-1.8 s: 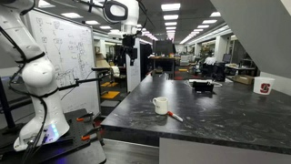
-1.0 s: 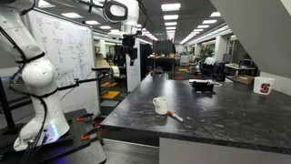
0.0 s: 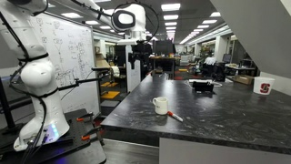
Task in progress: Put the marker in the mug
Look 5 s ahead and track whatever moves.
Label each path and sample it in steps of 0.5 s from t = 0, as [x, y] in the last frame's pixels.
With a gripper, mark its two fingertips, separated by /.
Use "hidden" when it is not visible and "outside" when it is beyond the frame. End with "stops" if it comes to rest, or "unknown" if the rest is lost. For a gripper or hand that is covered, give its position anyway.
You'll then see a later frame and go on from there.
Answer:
marker with red cap: [175, 116] [175, 116] [175, 116] [175, 116] [175, 116] [175, 116] [175, 116] [175, 116] [176, 116] [178, 114] [180, 106]
gripper: [144, 71]/[134, 69] [162, 78]/[148, 78] [177, 90]/[163, 90] [179, 97]/[167, 97] [179, 103]/[168, 104] [180, 110]/[171, 112] [181, 113]/[172, 116] [181, 116]/[174, 118] [180, 118]/[178, 119] [182, 116]/[180, 117] [187, 107]/[185, 108]

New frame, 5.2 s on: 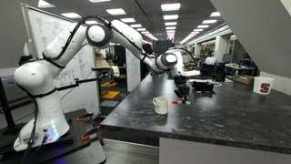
marker with red cap: [181, 102] [174, 97] [167, 94] [163, 94] [164, 93] [165, 94] [165, 94] hidden hidden hidden hidden
gripper: [186, 103]/[185, 103] [180, 95]/[178, 95] [171, 93]/[169, 93] [166, 92]/[165, 92] [167, 90]/[166, 91] [168, 90]/[167, 91] [169, 90]/[168, 90] [168, 88]/[164, 90] [163, 86]/[153, 88] [154, 84]/[142, 84] [154, 76]/[143, 76]

